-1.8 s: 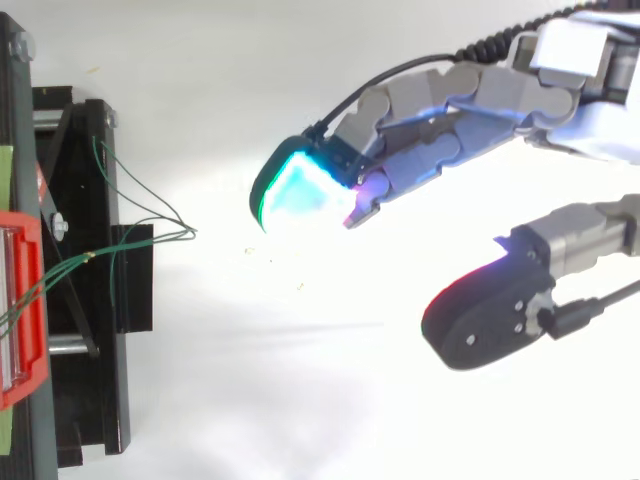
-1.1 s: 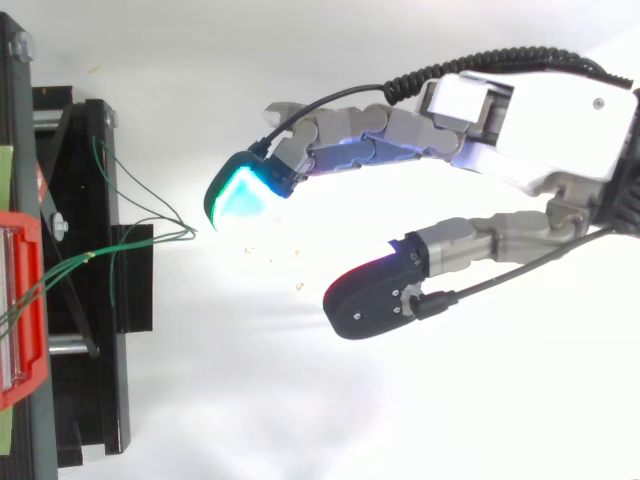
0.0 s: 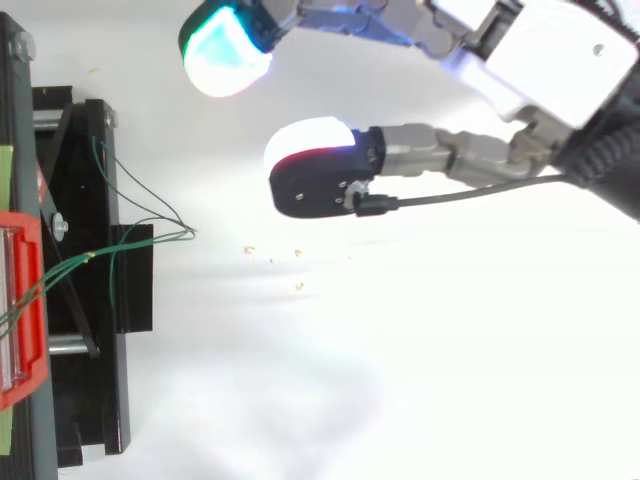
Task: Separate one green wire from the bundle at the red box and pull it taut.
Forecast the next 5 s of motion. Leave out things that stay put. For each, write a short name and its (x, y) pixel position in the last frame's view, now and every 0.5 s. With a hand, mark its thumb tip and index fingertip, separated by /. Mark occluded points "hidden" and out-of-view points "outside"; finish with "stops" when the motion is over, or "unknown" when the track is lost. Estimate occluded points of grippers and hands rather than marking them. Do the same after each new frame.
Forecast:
green wire: (152, 241) (152, 241) (152, 241) (153, 243) (159, 251) (166, 309) (170, 323) (165, 322) (157, 312) (160, 319) (161, 322)
green wire: (143, 243) (143, 243) (143, 243) (144, 245) (152, 252) (160, 307) (164, 321) (159, 321) (151, 312) (154, 319) (156, 322)
green wire: (146, 241) (146, 241) (146, 241) (147, 243) (154, 250) (162, 307) (166, 321) (161, 320) (152, 311) (155, 318) (157, 321)
five-fingered robot hand: (268, 179)/(207, 93) (214, 264)/(156, 192) (186, 291)/(127, 226) (165, 304)/(107, 243) (149, 317)/(99, 266) (143, 385)/(101, 336) (144, 398)/(121, 356) (156, 381)/(143, 346) (169, 350)/(154, 319) (160, 361)/(146, 331) (154, 362)/(140, 336)

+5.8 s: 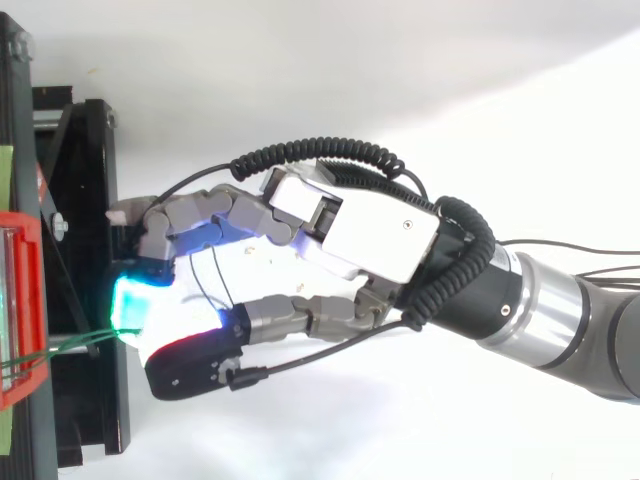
green wire: (164, 326) (156, 306) (153, 292) (149, 283) (150, 282) (150, 281) (149, 294) (154, 312) (158, 323) (160, 331) (164, 339)
green wire: (159, 327) (150, 307) (147, 293) (144, 285) (145, 284) (145, 284) (144, 297) (149, 315) (153, 325) (155, 333) (159, 340)
green wire: (160, 325) (151, 306) (148, 292) (145, 283) (146, 282) (146, 282) (145, 295) (150, 313) (154, 323) (156, 331) (160, 339)
five-fingered robot hand: (143, 364)/(130, 345) (114, 360)/(105, 338) (113, 345)/(102, 332) (117, 332)/(104, 322) (112, 333)/(99, 318) (106, 333)/(94, 314) (104, 334)/(90, 328) (107, 358)/(86, 342) (108, 367)/(90, 348) (106, 361)/(96, 354) (103, 354)/(101, 362)

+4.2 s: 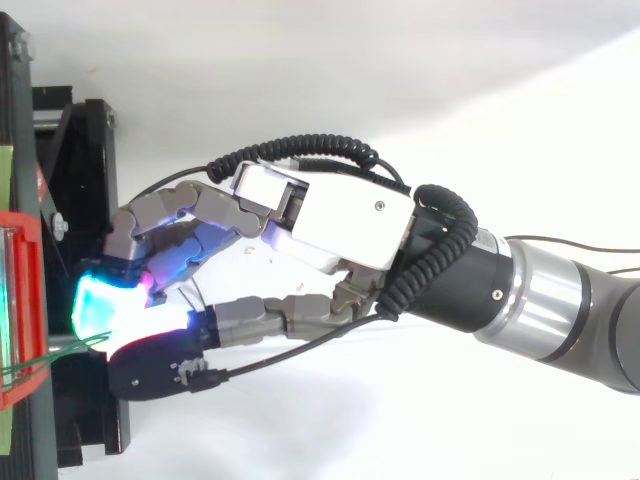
green wire: (158, 326) (162, 334) (163, 331) (162, 322) (162, 316) (165, 310) (169, 307) (174, 310) (175, 325) (176, 330) (177, 325)
green wire: (153, 328) (157, 336) (158, 333) (158, 325) (157, 319) (160, 316) (164, 316) (170, 319) (170, 334) stops
green wire: (154, 326) (158, 334) (159, 332) (158, 323) (159, 317) (161, 314) (165, 314) (171, 317) (171, 331) stops
five-fingered robot hand: (108, 365)/(93, 349) (105, 358)/(98, 357) (107, 375)/(101, 363) (109, 382)/(102, 363) (107, 371)/(103, 360) (107, 358)/(105, 353) (107, 359)/(106, 349) (107, 355)/(109, 346) (115, 377)/(112, 354) (118, 382)/(113, 355) (115, 366)/(114, 349)

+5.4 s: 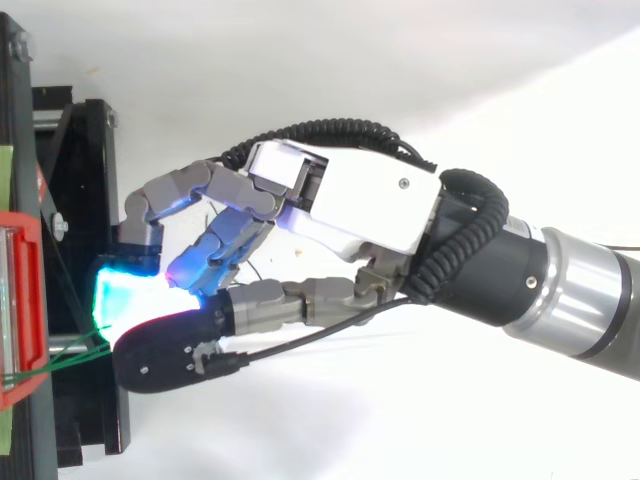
green wire: (177, 321) (178, 319) (181, 326) (183, 337) (183, 333) (182, 325) (183, 321) (184, 320) (191, 321) (191, 314) (188, 330)
green wire: (170, 332) (172, 330) (175, 338) (178, 349) (177, 345) (175, 337) (176, 335) (177, 335) (182, 335) (178, 331) (170, 345)
green wire: (171, 329) (173, 327) (176, 335) (178, 352) (177, 355) (175, 346) (176, 340) (177, 336) (180, 334) (174, 322) (150, 313)
five-fingered robot hand: (112, 353)/(114, 344) (114, 349)/(117, 343) (117, 360)/(119, 349) (122, 382)/(121, 358) (122, 378)/(124, 354) (122, 366)/(123, 348) (127, 360)/(126, 346) (134, 353)/(132, 347) (134, 356)/(130, 349) (135, 349)/(133, 342) (134, 365)/(132, 354)

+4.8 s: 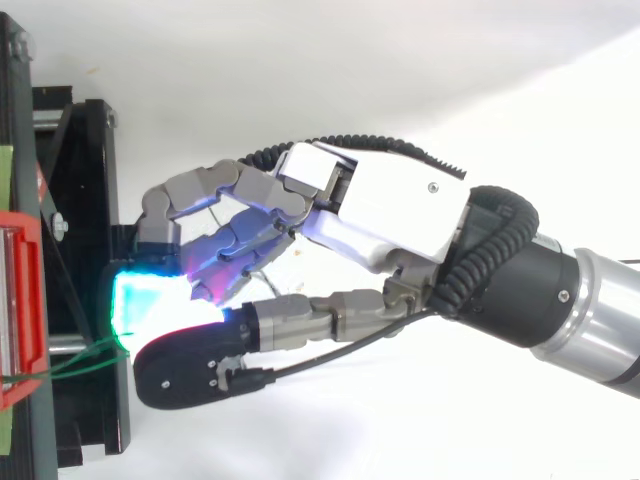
green wire: (188, 328) (188, 333) (192, 330) (202, 310) (210, 316) (210, 335) (211, 354) (212, 366) stops
green wire: (174, 344) (163, 346) (168, 343) (179, 326) (179, 335) (173, 345) (167, 354) (163, 359) stops
green wire: (166, 324) (127, 296) (143, 306) (162, 299) (166, 299) (161, 313) (156, 327) (153, 335) stops
five-fingered robot hand: (134, 363)/(132, 352) (134, 367)/(133, 356) (142, 360)/(142, 345) (174, 324)/(185, 294) (196, 321)/(205, 282) (211, 349)/(212, 324) (227, 376)/(219, 367) (239, 392)/(226, 392) (245, 391)/(233, 391) (252, 390)/(240, 389) (253, 390)/(241, 389)

